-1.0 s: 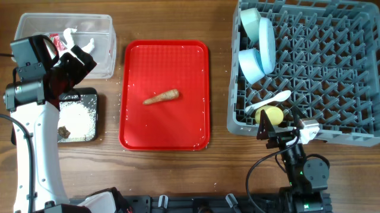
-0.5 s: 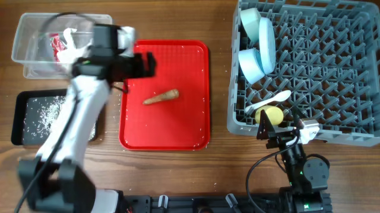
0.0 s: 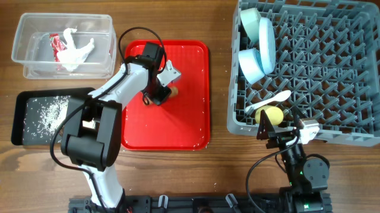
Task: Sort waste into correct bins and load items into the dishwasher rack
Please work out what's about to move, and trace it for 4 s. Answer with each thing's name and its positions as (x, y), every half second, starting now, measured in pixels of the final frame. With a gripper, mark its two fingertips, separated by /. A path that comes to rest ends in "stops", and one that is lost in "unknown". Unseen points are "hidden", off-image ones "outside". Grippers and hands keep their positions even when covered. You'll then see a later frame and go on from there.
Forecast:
orange carrot: (161, 96) (121, 105) (81, 114) (58, 120) hidden hidden (62, 116) stops
robot's left gripper: (159, 95)/(166, 101) (159, 80)/(161, 80) (46, 105)/(47, 103) (59, 123)/(60, 113) (76, 87)/(96, 67) (125, 77)/(157, 79) (102, 94)/(135, 104) (102, 110)/(134, 117) (96, 111)/(129, 115)

